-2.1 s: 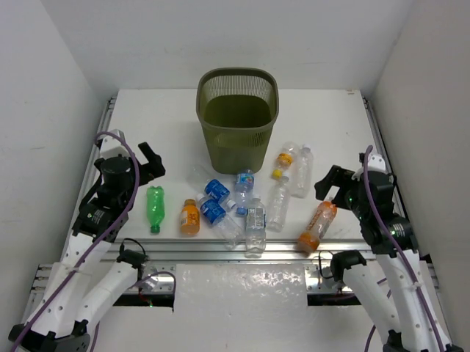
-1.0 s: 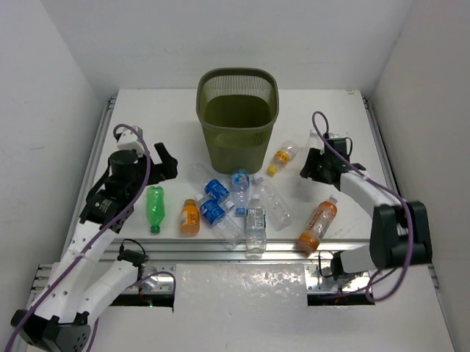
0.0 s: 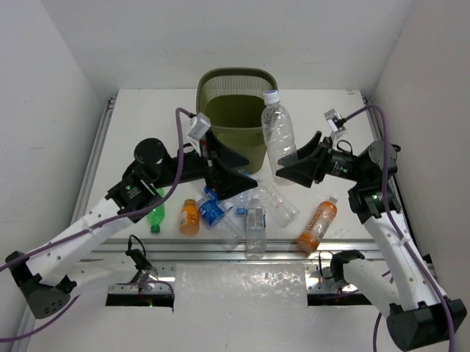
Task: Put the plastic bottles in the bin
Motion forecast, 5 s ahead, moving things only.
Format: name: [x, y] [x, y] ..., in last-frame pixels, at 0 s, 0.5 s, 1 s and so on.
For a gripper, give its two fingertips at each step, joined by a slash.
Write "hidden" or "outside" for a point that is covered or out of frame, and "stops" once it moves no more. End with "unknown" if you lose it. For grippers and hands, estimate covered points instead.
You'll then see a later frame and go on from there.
clear bottle with white cap: [279, 139] [258, 146] [242, 90] [239, 125] [246, 119] [246, 119] [246, 120] [250, 132] stops
tall orange bottle with white cap: [317, 226] [317, 226] [317, 226] [318, 226] [317, 221] [292, 171] [276, 159] [239, 79] [232, 109] [234, 134] [234, 134]
robot's left gripper: [250, 161]/[257, 180] [270, 128]/[274, 132] [237, 67]/[251, 68] [215, 91]/[242, 93] [203, 106]/[232, 110] [270, 157]/[288, 170] [286, 155]/[291, 160] [225, 63]/[236, 60] [205, 83]/[234, 79] [186, 96]/[216, 93] [253, 130]/[276, 141]
robot's right gripper: [277, 171]/[277, 163] [260, 179]/[259, 168] [297, 167]/[322, 170] [311, 206]/[336, 217] [314, 226]/[320, 229] [278, 177]/[284, 174] [268, 189]/[274, 170] [297, 163]/[322, 169] [295, 160]/[317, 172] [289, 164]/[296, 169] [288, 154]/[297, 151]

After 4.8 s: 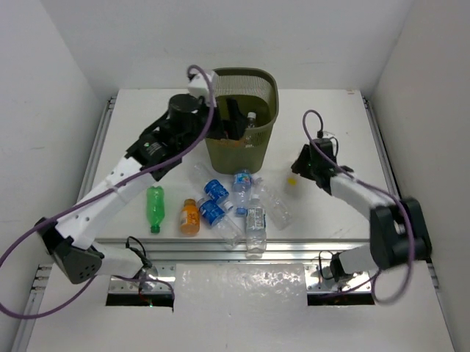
small clear bottle with yellow cap: [298, 166] [285, 162] [281, 152] [248, 122] [228, 112] [230, 121] [231, 122] [231, 122] [230, 124] [228, 131] [228, 131]
clear bottle with white cap: [274, 203] [275, 203] [275, 203] [275, 203] [275, 201] [289, 174] [274, 171] [248, 121] [228, 86] [228, 123] [228, 123]
clear bottle with white and blue label: [256, 227] [256, 227] [256, 227] [256, 227] [256, 227] [256, 227] [256, 227] [256, 227] [256, 227] [257, 224] [263, 208]
robot's left gripper: [223, 116]/[250, 121] [274, 133]/[290, 148] [287, 140]/[293, 149] [212, 62]/[227, 59] [210, 86]/[237, 83] [209, 122]/[233, 125] [261, 152]/[273, 167] [267, 123]/[273, 126] [214, 70]/[241, 67] [196, 94]/[225, 91] [210, 149]/[232, 153]
robot's right gripper: [295, 166]/[304, 169] [279, 172]/[285, 163] [273, 173]/[280, 156] [282, 174]/[304, 167] [274, 205]/[291, 201] [296, 194]/[302, 194] [278, 184]/[281, 178] [277, 180]/[291, 165] [275, 196]/[295, 196] [249, 231]/[271, 227] [260, 221]/[273, 217]

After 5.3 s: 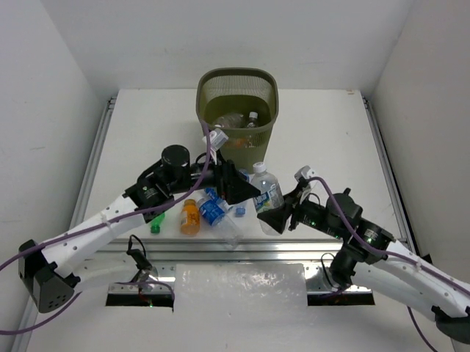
clear bottle with white and blue label: [267, 199] [263, 196] [241, 83] [240, 89] [250, 116] stops
small bottle with blue cap: [242, 191] [242, 192] [241, 191] [241, 189] [241, 188] [251, 190] [258, 184] [256, 149] [233, 69] [221, 110] [221, 109]
robot's left gripper: [249, 179]/[261, 192] [268, 181]/[273, 190] [224, 59]/[244, 58] [221, 82]/[248, 78] [157, 110]/[183, 109] [192, 156]/[215, 158] [244, 177]/[257, 187] [257, 133]/[264, 136] [224, 62]/[252, 59] [168, 93]/[199, 88] [160, 159]/[188, 157]
robot's right gripper: [258, 214]/[267, 204] [251, 217]/[263, 197] [282, 200]/[307, 194] [253, 208]/[277, 204] [237, 194]/[254, 193] [253, 196]/[260, 195] [253, 200]/[257, 194] [256, 197]/[271, 180] [256, 207]/[276, 194] [227, 229]/[243, 214] [225, 235]/[232, 227]

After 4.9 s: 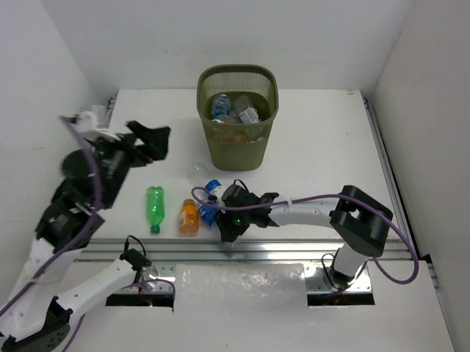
clear bottle with blue label: [217, 221] [222, 190] [222, 184] [236, 125] [236, 99] stops
clear bottle with blue label: [210, 186] [210, 188] [210, 188] [210, 188] [210, 187] [211, 190] [212, 201] [217, 179] [225, 86] [249, 111] [249, 123]
small orange bottle: [189, 218] [173, 223] [167, 224] stops
robot's left gripper: [145, 132]/[174, 127] [191, 170]/[210, 179] [230, 165]/[234, 172] [228, 33]/[245, 32] [199, 67]/[230, 65] [88, 138]/[117, 125] [175, 170]/[198, 173] [222, 177]/[225, 180] [212, 49]/[225, 46] [197, 70]/[225, 62] [54, 149]/[78, 124]
robot's right gripper: [223, 238]/[231, 230] [231, 216]/[236, 206] [224, 223]/[234, 197] [272, 185]/[299, 175] [237, 199]/[260, 182] [208, 197]/[225, 183] [218, 210]/[225, 202] [219, 211]/[225, 196] [256, 193]/[278, 179] [238, 205]/[261, 193] [163, 203]/[188, 199]

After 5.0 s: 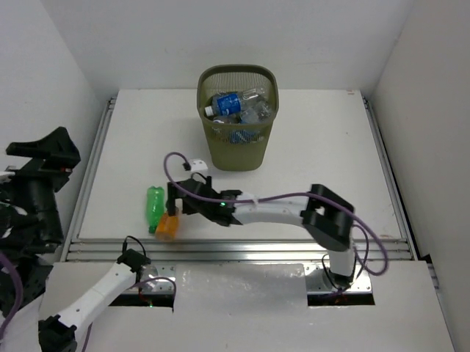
clear bottle with blue label: [236, 102] [236, 102] [236, 102] [236, 102] [236, 102] [237, 102] [243, 99] stops
small orange bottle: [167, 224] [186, 224] [236, 218] [246, 202] [241, 164] [223, 77] [216, 95] [212, 105] stops
green bottle: [155, 209] [155, 209] [155, 209] [155, 209] [155, 209] [155, 209] [155, 209] [156, 209] [163, 197] [174, 158] [209, 67]
robot's left gripper: [51, 147]/[75, 122] [93, 170]/[123, 153] [174, 175]/[197, 174] [241, 197]/[248, 202] [237, 163]/[247, 165] [210, 63]/[234, 57] [136, 115]/[163, 101] [144, 203]/[166, 189] [156, 201]/[166, 194] [164, 150]/[176, 143] [205, 45]/[219, 41]
robot's right gripper: [167, 203]/[192, 199] [172, 223]/[196, 219] [226, 223]/[240, 214] [231, 211]/[242, 196] [243, 201]/[267, 182] [292, 193]/[320, 187] [282, 201]/[309, 191] [268, 208]/[293, 195] [267, 211]/[291, 197] [271, 207]/[296, 194] [275, 200]/[301, 191]

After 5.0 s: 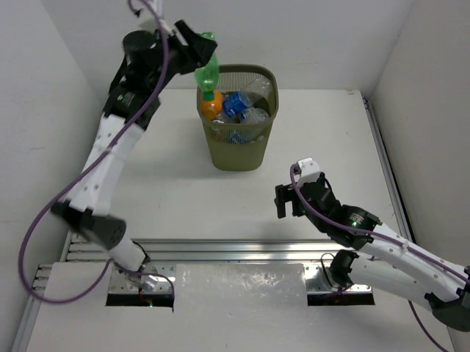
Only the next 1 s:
green bottle: [207, 65] [226, 90] [227, 93]
robot's left gripper: [201, 47]/[214, 43] [201, 72]/[226, 63] [114, 152]/[142, 141]
robot's right gripper: [276, 199]/[302, 191] [284, 198]/[311, 191] [312, 190]/[343, 186]

